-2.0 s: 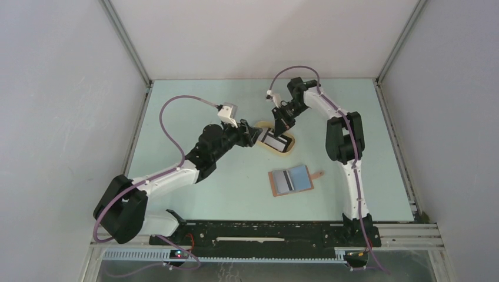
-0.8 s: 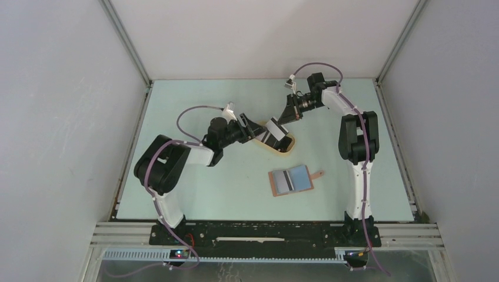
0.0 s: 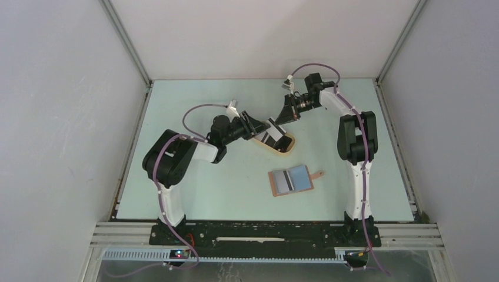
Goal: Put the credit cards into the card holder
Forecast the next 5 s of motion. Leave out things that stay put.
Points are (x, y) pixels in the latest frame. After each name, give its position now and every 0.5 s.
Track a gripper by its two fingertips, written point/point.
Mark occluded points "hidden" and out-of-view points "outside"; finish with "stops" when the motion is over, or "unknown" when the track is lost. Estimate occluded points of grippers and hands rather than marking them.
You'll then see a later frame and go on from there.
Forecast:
robot's right gripper: (275, 124)/(275, 124) (275, 125)/(275, 125) (277, 126)/(278, 126) (280, 127)/(283, 127) (283, 129)/(284, 129) (282, 130)/(282, 130) (282, 131)/(282, 131) (279, 132)/(279, 132) stops

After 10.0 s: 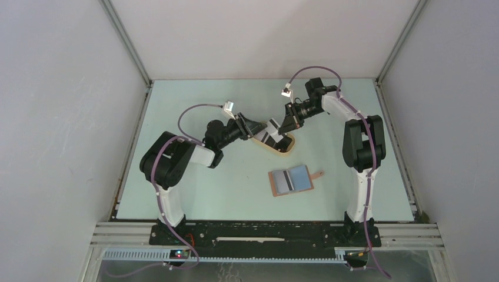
robot's left gripper: (263, 126)/(267, 125) (265, 125)/(268, 124) (268, 121)/(270, 120) (270, 120)/(272, 118) (270, 120)/(272, 119) (269, 120)/(271, 118) (270, 118)/(271, 117) (272, 116)/(272, 116) (273, 116)/(273, 116) (273, 118)/(273, 118) (268, 115)/(268, 115)
robot's right gripper: (279, 133)/(279, 133) (280, 133)/(280, 133) (281, 134)/(281, 134) (280, 133)/(280, 133) (279, 133)/(279, 133) (279, 133)/(279, 133) (278, 134)/(278, 134) (278, 134)/(278, 134) (280, 133)/(280, 133) (279, 135)/(281, 135) (284, 133)/(289, 131)

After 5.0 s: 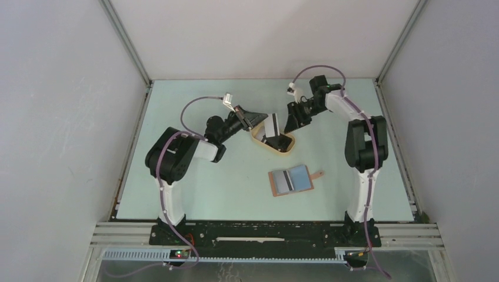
white card with black stripe: (271, 125) (268, 150) (273, 164) (274, 166) (275, 169) (276, 174) (277, 176) (281, 173) (284, 171) (287, 172) (286, 176)
robot's left gripper: (267, 115)/(267, 115) (263, 139)/(263, 139) (266, 152)/(266, 152) (268, 154)/(268, 154) (255, 156)/(261, 167) (261, 169)/(266, 177) (270, 172)/(271, 173) (268, 169)/(268, 169) (278, 168)/(278, 168) (283, 167)/(283, 167) (281, 173)/(281, 173)
robot's right gripper: (285, 132)/(290, 130) (295, 158)/(300, 143) (285, 168)/(285, 160) (276, 169)/(276, 167) (276, 170)/(276, 170) (277, 178)/(277, 178) (276, 180)/(276, 180) (289, 174)/(289, 164) (297, 169)/(298, 169) (301, 176)/(301, 175) (302, 176)/(302, 176)

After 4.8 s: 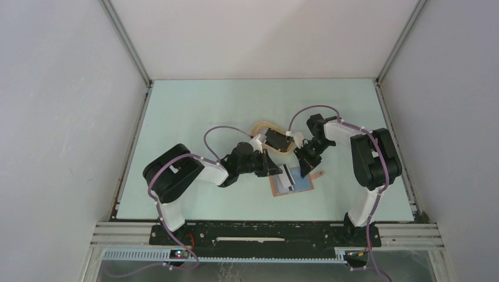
robot's right gripper: (302, 176)/(302, 176) (302, 176)/(302, 176) (302, 176)/(302, 176) (302, 176)/(302, 176) (302, 176)/(302, 176) (301, 175)/(302, 174) (295, 170)/(295, 169) (293, 170)/(293, 170) stops

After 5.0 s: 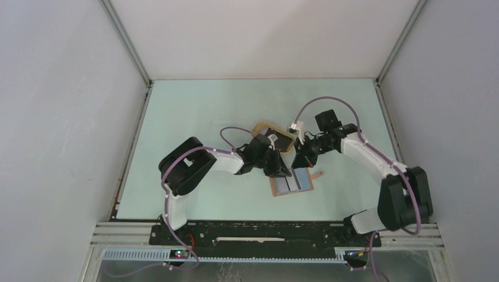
robot's left gripper: (289, 176)/(290, 175) (289, 176)/(291, 175) (289, 175)/(291, 175) (289, 175)/(291, 175) (288, 175)/(292, 174) (287, 175)/(292, 174) (276, 177)/(282, 177) (264, 156)/(278, 167) (270, 161)/(280, 168) (282, 170)/(283, 170) (283, 177)/(283, 177)
robot's right gripper: (291, 167)/(291, 167) (285, 189)/(285, 189) (283, 182)/(283, 182) (285, 182)/(285, 182) (290, 182)/(290, 182) (295, 182)/(295, 182) (301, 176)/(301, 167) (300, 168)/(304, 165) (300, 170)/(304, 168) (300, 172)/(304, 171) (300, 174)/(304, 173)

